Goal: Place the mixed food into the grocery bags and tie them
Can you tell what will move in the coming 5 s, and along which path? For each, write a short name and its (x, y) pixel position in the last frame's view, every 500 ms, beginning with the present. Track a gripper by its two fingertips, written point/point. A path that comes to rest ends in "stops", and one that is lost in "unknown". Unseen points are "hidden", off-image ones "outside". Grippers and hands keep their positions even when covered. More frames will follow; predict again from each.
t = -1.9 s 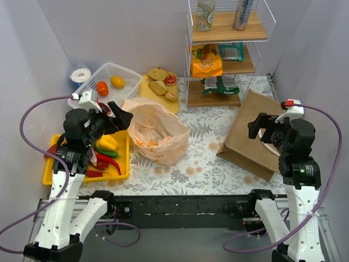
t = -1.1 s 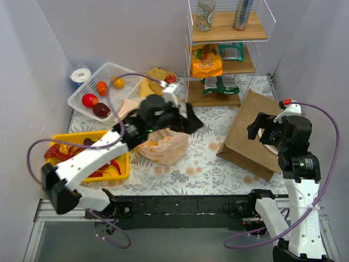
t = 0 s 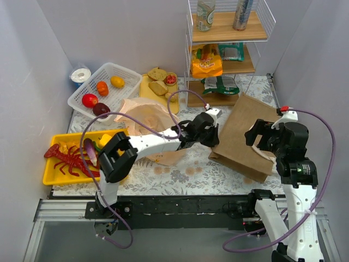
brown burlap tote bag: (246, 138) (212, 128) (209, 131) (209, 131) (209, 131) (206, 131) (195, 131) (185, 130) (184, 129) (186, 126) (202, 120)
pale orange plastic bag: (151, 132) (142, 127) (143, 127) (144, 127) (144, 127) (143, 127) (142, 126) (142, 127) (142, 127) (143, 127) (145, 129)
robot's left gripper: (218, 141)/(218, 142) (185, 137)/(188, 137) (188, 116)/(207, 121) (198, 129)/(215, 136) (201, 129)/(208, 132) (205, 126)/(206, 127) (178, 99)/(179, 100) (165, 97)/(166, 97) (162, 97)/(163, 98) (159, 99)/(160, 100) (158, 106)/(159, 106)
robot's right gripper: (246, 133)/(264, 136) (232, 142)/(246, 144) (236, 133)/(251, 135) (240, 132)/(256, 134) (240, 137)/(255, 140) (239, 138)/(255, 141) (237, 134)/(252, 136) (225, 143)/(235, 146) (218, 142)/(226, 146) (215, 142)/(215, 142) (231, 128)/(231, 128)

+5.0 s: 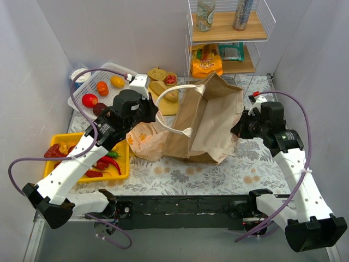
brown burlap tote bag: (203, 119) (211, 120) (215, 125) (215, 126) (209, 117) (207, 136) stops
orange snack packet: (206, 61) (206, 61) (206, 61) (206, 61) (206, 61) (206, 61) (206, 61) (206, 61) (206, 61) (206, 61) (208, 68)
robot's left gripper: (156, 108)/(157, 108) (149, 115)/(169, 119) (175, 112)/(192, 116) (194, 114)/(207, 121) (180, 112)/(182, 113) (174, 126)/(176, 126) (172, 130)/(174, 131) (176, 127)/(178, 128) stops
robot's right gripper: (232, 129)/(232, 129) (233, 127)/(233, 127) (230, 131)/(230, 131) (231, 133)/(231, 133) (238, 129)/(238, 129) (234, 134)/(243, 133) (221, 103)/(235, 102) (215, 77)/(228, 76) (211, 66)/(224, 64) (215, 63)/(217, 63) (217, 68)/(217, 68)

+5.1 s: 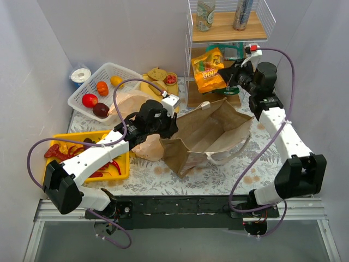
orange snack packet: (209, 70) (222, 80) (219, 102) (222, 118) (220, 124) (200, 140) stops
robot's right gripper: (219, 69)/(219, 69) (234, 77)/(234, 77) (230, 97)/(230, 97) (229, 117)/(229, 117) (226, 117)/(226, 117) (199, 124)/(216, 122) (226, 66)/(244, 64) (225, 43)/(244, 39) (228, 32)/(247, 29) (232, 26)/(251, 23) (234, 22)/(244, 20)

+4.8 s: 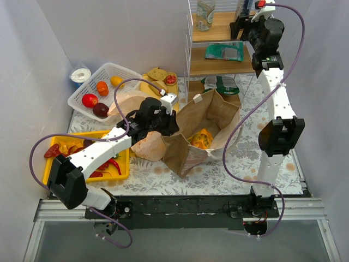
silver and blue drink can: (243, 13) (241, 13) (242, 7) (218, 57) (213, 109) (210, 122) hidden (215, 133) stops
robot's right gripper: (231, 23)/(248, 21) (233, 22)/(243, 20) (235, 15)/(246, 11) (212, 68)/(222, 64) (208, 127)/(217, 123) (208, 137)/(217, 135) (212, 142)/(222, 140) (206, 138)/(221, 134) (200, 87)/(219, 80) (200, 44)/(220, 36) (199, 26)/(218, 18)

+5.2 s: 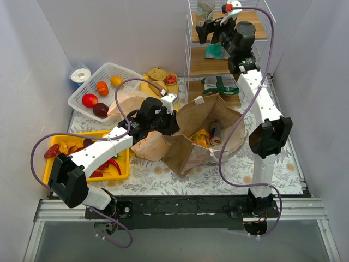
brown burlap tote bag: (204, 136) (204, 136) (204, 136) (204, 136) (205, 130) (205, 125) (206, 122) stops
pale orange plastic bag: (141, 126) (141, 126) (141, 126) (141, 126) (143, 119) (145, 114) stops
orange snack packet: (200, 140) (200, 140) (200, 140) (200, 140) (203, 137) (204, 134) stops
silver and blue drink can: (215, 133) (215, 133) (215, 133) (215, 133) (218, 132) (220, 130) (221, 128) stops
clear glass bottle: (206, 12) (206, 12) (206, 12) (208, 12) (210, 13) (211, 14) (212, 16) (212, 17) (213, 19) (215, 21) (216, 22)
robot's left gripper: (178, 128)/(180, 129) (178, 128)/(180, 129) (178, 128)/(180, 129) (178, 128)/(180, 129) (186, 119)/(188, 120) (185, 107)/(187, 107) stops
robot's right gripper: (198, 27)/(216, 20) (196, 24)/(214, 17) (198, 20)/(211, 16) (201, 22)/(215, 18) (202, 24)/(216, 19) (203, 26)/(217, 22) (204, 29)/(218, 24) (204, 31)/(218, 26) (205, 33)/(219, 28) (206, 33)/(220, 28) (208, 35)/(222, 29)

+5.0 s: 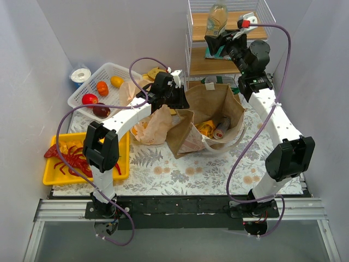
brown burlap tote bag: (206, 121) (206, 121) (206, 121) (206, 122) (206, 124) (206, 126) (207, 128) stops
orange snack packet: (204, 131) (204, 131) (204, 131) (204, 132) (205, 133) (206, 134) (206, 135) (206, 136) (206, 137) stops
clear glass bottle: (216, 22) (221, 42) (219, 72) (215, 105) (212, 126) (211, 127) stops
robot's left gripper: (187, 106)/(189, 106) (187, 106)/(189, 106) (188, 106)/(190, 106) (187, 107)/(189, 107) (186, 109)/(187, 110) (184, 111)/(185, 111) (183, 111)/(185, 111) (173, 95)/(191, 100) (163, 121)/(182, 120) (187, 131)/(204, 128) (194, 131)/(204, 129)
robot's right gripper: (208, 35)/(222, 29) (213, 57)/(227, 52) (211, 86)/(224, 81) (208, 120)/(220, 116) (207, 125)/(219, 122) (207, 107)/(221, 102) (220, 112)/(237, 107) (229, 118)/(229, 118) (226, 118)/(226, 118) (226, 121)/(226, 121) (223, 121)/(223, 121)

